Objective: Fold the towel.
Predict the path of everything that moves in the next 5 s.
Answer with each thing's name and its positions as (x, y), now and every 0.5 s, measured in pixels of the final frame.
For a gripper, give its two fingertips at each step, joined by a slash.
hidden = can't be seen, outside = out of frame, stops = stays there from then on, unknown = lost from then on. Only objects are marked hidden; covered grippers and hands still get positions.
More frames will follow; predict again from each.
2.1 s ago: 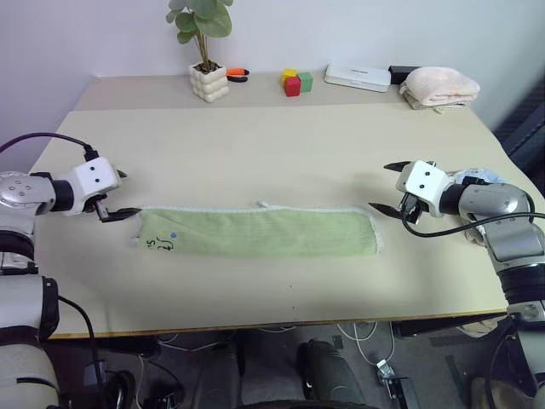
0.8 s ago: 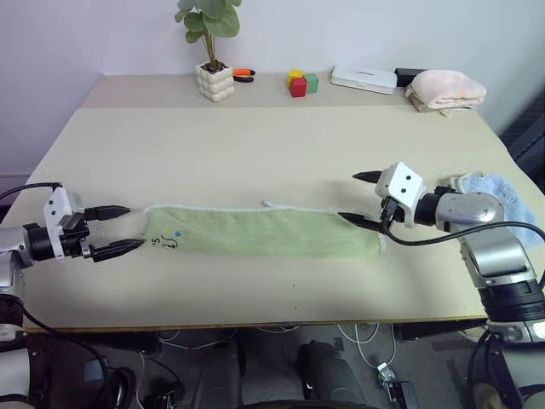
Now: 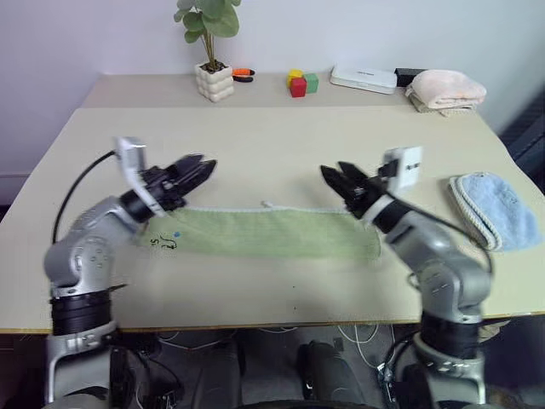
left gripper: (216, 160)/(204, 155) (250, 209)/(249, 207) (226, 218)/(224, 216) (197, 220)/(196, 219) (167, 214)/(165, 213) (145, 207)/(144, 206) (153, 202)/(151, 197) (174, 223)/(173, 204) (196, 244)/(196, 210) (189, 249)/(190, 211) (191, 247)/(191, 210)
right gripper: (320, 166)/(338, 162) (309, 208)/(313, 205) (314, 213)/(317, 211) (322, 214)/(325, 212) (323, 213)/(327, 211) (327, 210)/(331, 208) (338, 211)/(341, 207) (365, 235)/(363, 224) (391, 260)/(385, 240) (373, 256)/(369, 233) (366, 253)/(362, 229)

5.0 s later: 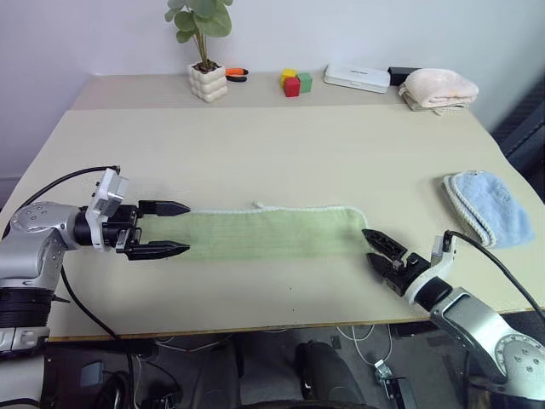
green towel: (250, 235) (250, 233) (278, 233) (274, 233) (254, 232) (245, 234) stops
left gripper: (191, 247)/(191, 210) (191, 246)/(189, 209) (192, 242)/(190, 205) (194, 236)/(191, 200) (188, 241)/(184, 204) (185, 245)/(180, 208) (187, 242)/(182, 205) (190, 238)/(184, 202) (192, 234)/(186, 199) (197, 236)/(190, 201) (203, 236)/(194, 204)
right gripper: (366, 253)/(362, 229) (356, 235)/(355, 230) (391, 233)/(389, 230) (347, 214)/(346, 210) (278, 234)/(278, 231) (256, 255)/(257, 251) (260, 238)/(262, 235) (270, 218)/(271, 215) (279, 198)/(281, 194) (270, 209)/(272, 206) (260, 221)/(262, 217)

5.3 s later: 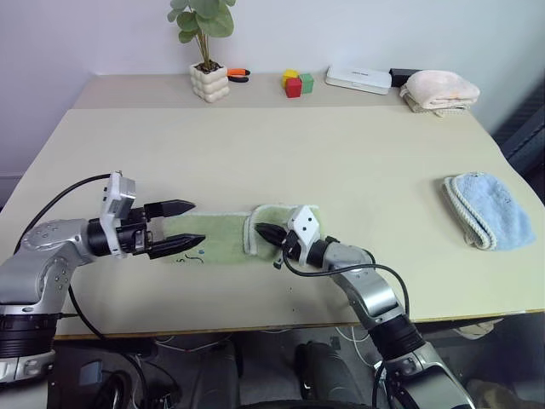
green towel: (246, 235) (247, 235) (248, 235) (250, 235) (251, 235) (250, 234) (270, 229) (285, 228) (290, 232) (291, 233) (296, 231)
left gripper: (206, 237)/(196, 205) (200, 244)/(192, 217) (186, 257)/(185, 232) (173, 271)/(177, 247) (183, 258)/(185, 244) (186, 248)/(187, 242) (231, 228)/(230, 225) (275, 224)/(273, 222) (303, 240)/(301, 238) (317, 262)/(309, 228) (323, 279)/(318, 231)
right gripper: (254, 228)/(255, 224) (264, 226)/(269, 212) (277, 227)/(286, 199) (290, 228)/(302, 187) (289, 226)/(301, 185) (291, 226)/(304, 186) (326, 229)/(339, 191) (342, 230)/(355, 193) (344, 230)/(359, 194) (347, 228)/(364, 193) (340, 216)/(358, 180)

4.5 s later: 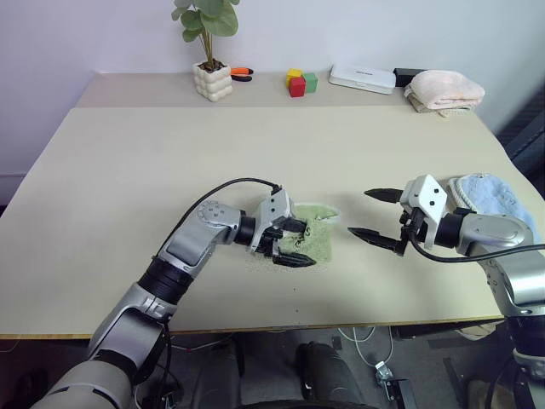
left gripper: (317, 262)/(309, 228) (323, 279)/(318, 231) (316, 261)/(308, 222) (303, 236)/(295, 198) (258, 189)/(244, 160) (252, 191)/(235, 163) (257, 192)/(240, 165) (259, 189)/(242, 163) (260, 187)/(243, 162) (280, 180)/(275, 173) (294, 199)/(292, 197)
right gripper: (347, 228)/(364, 193) (340, 216)/(358, 180) (330, 216)/(347, 179) (326, 216)/(343, 179) (307, 225)/(323, 184) (290, 246)/(302, 205) (299, 232)/(315, 194) (308, 211)/(331, 191) (320, 202)/(347, 181) (295, 171)/(302, 164) (297, 191)/(301, 187)

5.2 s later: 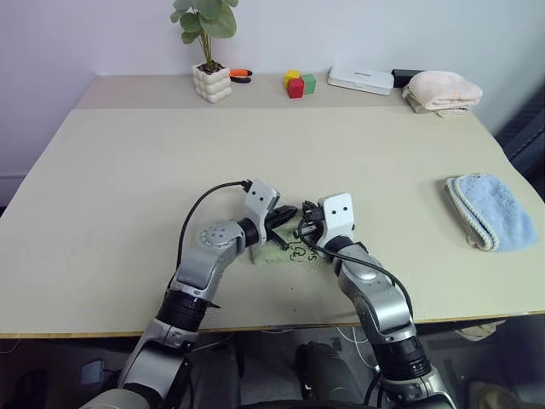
green towel: (295, 233) (293, 233) (290, 233) (289, 233) (289, 233) (291, 233) (293, 232) (291, 230) (263, 213) (201, 183) (140, 182)
left gripper: (298, 209)/(296, 207) (283, 206)/(281, 204) (262, 199)/(256, 197) (231, 198)/(215, 194) (232, 253)/(237, 249) (257, 243)/(262, 237) (274, 238)/(279, 233) (276, 238)/(279, 235) (250, 222)/(253, 218) (194, 194)/(197, 189) (140, 196)/(141, 191)
right gripper: (302, 204)/(306, 201) (311, 207)/(314, 204) (318, 208)/(322, 204) (316, 208)/(320, 204) (315, 208)/(319, 204) (316, 208)/(320, 204) (317, 208)/(321, 204) (319, 206)/(326, 199) (326, 204)/(345, 180) (320, 230)/(337, 194) (317, 222)/(334, 186)

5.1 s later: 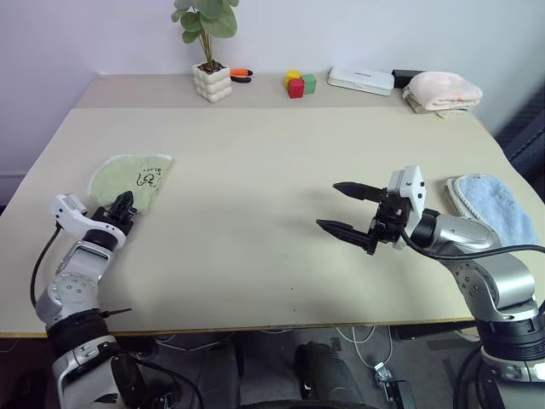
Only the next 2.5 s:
left gripper: (129, 197)/(130, 191) (132, 199)/(134, 192) (140, 206)/(141, 196) (150, 222)/(146, 212) (210, 234)/(185, 222) (239, 201)/(216, 177)
right gripper: (316, 221)/(333, 185) (317, 222)/(334, 186) (317, 222)/(335, 186) (318, 221)/(336, 186) (327, 222)/(345, 190) (346, 205)/(370, 181)

